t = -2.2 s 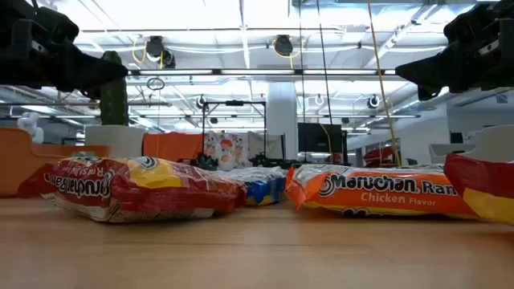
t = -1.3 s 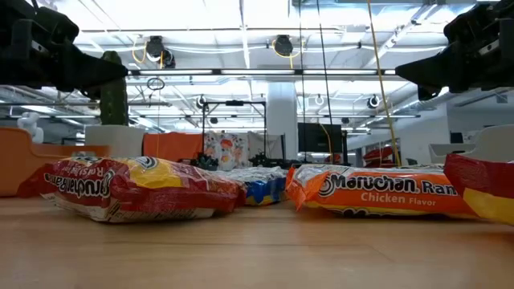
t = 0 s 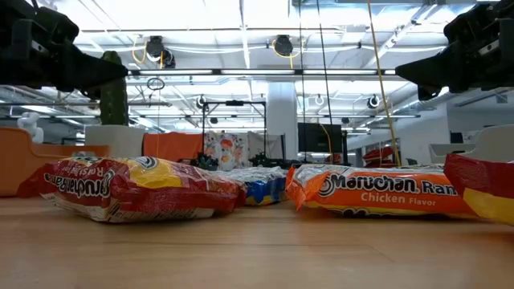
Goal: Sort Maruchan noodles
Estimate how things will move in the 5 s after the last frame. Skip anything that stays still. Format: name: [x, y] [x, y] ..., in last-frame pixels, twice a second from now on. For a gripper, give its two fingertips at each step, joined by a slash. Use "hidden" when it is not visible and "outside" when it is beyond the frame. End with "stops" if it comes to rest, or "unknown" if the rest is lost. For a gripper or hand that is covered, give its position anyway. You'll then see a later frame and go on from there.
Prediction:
robot's right gripper: [399, 75]/[399, 75] [399, 75]/[399, 75] [399, 75]/[399, 75] [399, 75]/[399, 75] [399, 75]/[399, 75] [399, 75]/[399, 75] [399, 75]/[399, 75] [399, 67]/[399, 67] [401, 15]/[401, 15] outside outside

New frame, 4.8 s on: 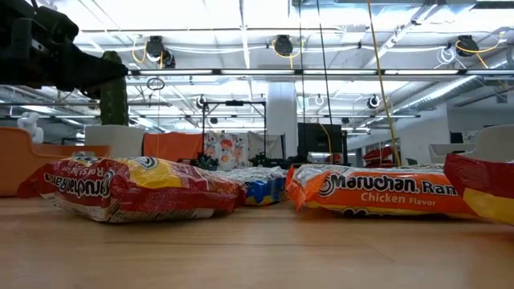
robot's left gripper: [127, 71]/[125, 69] [127, 67]/[125, 65] [125, 58]/[122, 54] [125, 37]/[122, 33] [154, 16]/[152, 11] [173, 55]/[171, 51] [190, 71]/[189, 67] [180, 62]/[178, 57] [178, 40]/[174, 34] stops
robot's right gripper: outside outside [304, 13]/[304, 13] [310, 62]/[310, 62] [322, 91]/[322, 91] [308, 109]/[308, 109] [300, 145]/[301, 143] [301, 149]/[302, 145] [309, 183]/[308, 177] [299, 187]/[299, 181] [292, 185]/[290, 180]

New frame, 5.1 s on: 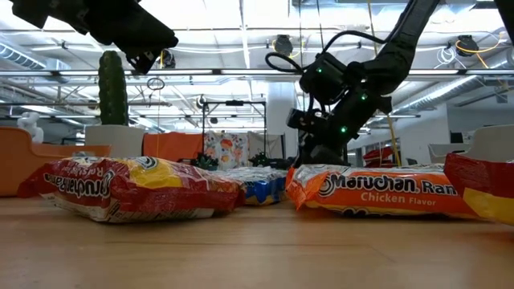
orange and white ramen packet: [263, 181] [268, 158] [273, 136] [278, 106] [288, 71] [292, 45] [294, 31] [296, 23] [295, 34] [297, 32] [305, 27]
robot's left gripper: [176, 42]/[173, 36] [176, 41]/[172, 36] [176, 42]/[173, 36] [180, 14]/[176, 8] outside [208, 4]/outside [243, 29]/[244, 5] [274, 28]/[289, 8] [277, 30]/[289, 17] [280, 21]/[286, 16] [284, 10]/[289, 2]
robot's right gripper: [291, 184]/[290, 180] [287, 170]/[287, 170] [279, 105]/[279, 105] [284, 61]/[284, 61] [298, 20]/[298, 20] [303, 3]/[303, 3] outside outside outside outside outside

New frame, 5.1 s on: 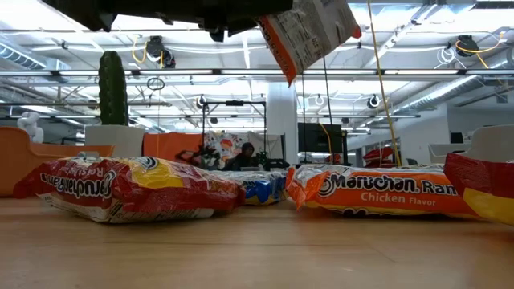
orange and white ramen packet: [307, 26] [308, 32] [311, 33] [312, 35] [342, 22] [364, 31] [397, 56] [443, 72] [474, 54] [492, 43] [503, 101]
robot's left gripper: [284, 11]/[289, 3] [284, 21]/[288, 14] [287, 15]/[289, 10] [287, 14]/[290, 7] [273, 34]/[282, 27] [253, 80]/[258, 81] [245, 59]/[249, 53] [260, 55]/[264, 45] [270, 46]/[274, 30] stops
robot's right gripper: outside outside [313, 8]/[307, 21] [317, 13]/[313, 19] [352, 3]/[347, 11] [363, 9]/[360, 16] [400, 42]/[397, 52] [442, 56]/[440, 66] [494, 24]/[490, 38] [494, 30]/[493, 37] [504, 93]/[502, 91]

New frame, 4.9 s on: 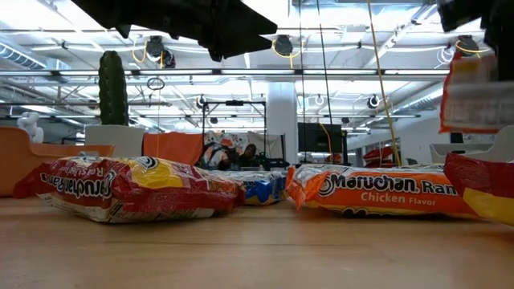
orange and white ramen packet: [502, 93] [506, 130] [508, 149] [499, 155] [497, 157] stops
robot's left gripper: [271, 43]/[275, 29] [268, 54]/[272, 41] [262, 72]/[265, 58] [255, 85]/[258, 71] [249, 98]/[253, 87] [247, 99]/[250, 86] [247, 100]/[251, 88] [249, 91]/[249, 77] [250, 79]/[242, 58] [208, 86]/[196, 57] [184, 82]/[161, 52]
robot's right gripper: [505, 84]/[504, 83] outside/[512, 111] outside outside [475, 114]/[474, 116] [495, 156]/[496, 154] [439, 115]/[441, 121] [365, 43]/[365, 57] [326, 105]/[331, 106] [299, 121]/[304, 124] [293, 92]/[297, 104]

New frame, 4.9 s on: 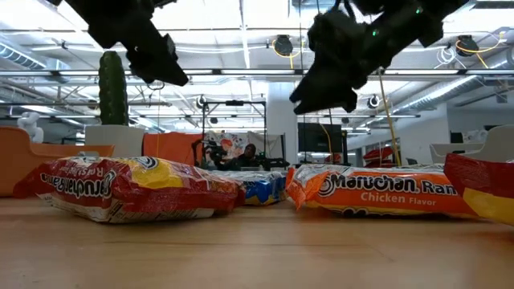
red and yellow ramen packet: [131, 189] [131, 189] [131, 189] [131, 189] [131, 189] [131, 189] [131, 189] [128, 189] [125, 189] [120, 190] [120, 190]
robot's left gripper: [186, 83]/[166, 54] [186, 82]/[164, 53] [172, 97]/[145, 77] [180, 99]/[163, 86] [199, 100]/[186, 94] [200, 103]/[190, 96] [198, 101]/[187, 94] [192, 107]/[181, 100] [192, 102]/[178, 94] [188, 101]/[174, 91] [181, 98]/[162, 85]
robot's right gripper: [292, 97]/[297, 108] [294, 128]/[298, 137] [269, 162]/[274, 165] [272, 165]/[274, 164] [264, 158]/[265, 156] [267, 162]/[268, 160] [277, 173]/[278, 170] [297, 158]/[295, 160] [295, 173]/[293, 176] [293, 170]/[291, 175] [283, 181]/[284, 187]

